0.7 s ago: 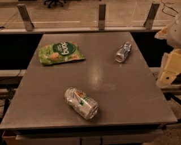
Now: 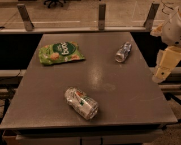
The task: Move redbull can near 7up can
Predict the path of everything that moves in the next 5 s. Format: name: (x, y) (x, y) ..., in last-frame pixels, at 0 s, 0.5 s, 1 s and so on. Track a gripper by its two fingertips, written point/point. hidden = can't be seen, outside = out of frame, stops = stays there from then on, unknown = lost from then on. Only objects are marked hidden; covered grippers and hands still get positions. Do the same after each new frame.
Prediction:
crumpled silver-blue Red Bull can: (124, 52) (124, 52) (124, 52) (124, 52) (124, 52) (123, 53) (123, 53) (121, 53) (118, 51) (116, 49) (117, 52)
robot gripper: (151, 34)/(156, 81) (141, 28)/(148, 70) (133, 27)/(143, 64) (126, 29)/(139, 62) (120, 31)/(136, 59) (120, 37)/(133, 59) (120, 43)/(130, 58) (120, 46)/(128, 57) (119, 44)/(126, 54) (118, 41)/(125, 52) (118, 44)/(126, 55)

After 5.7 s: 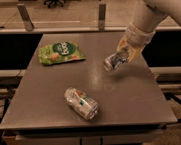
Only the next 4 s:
crumpled silver-blue Red Bull can: (117, 59) (114, 68) (110, 75) (106, 81) (107, 88) (109, 91) (112, 93) (111, 91) (110, 90)
robot gripper: (118, 50)/(127, 62) (114, 59)/(125, 71) (110, 65)/(122, 77) (106, 71)/(118, 83) (107, 77)/(120, 89) (104, 76)/(124, 93) (96, 65)/(133, 96) (111, 49)/(142, 84) (129, 33)/(152, 71)

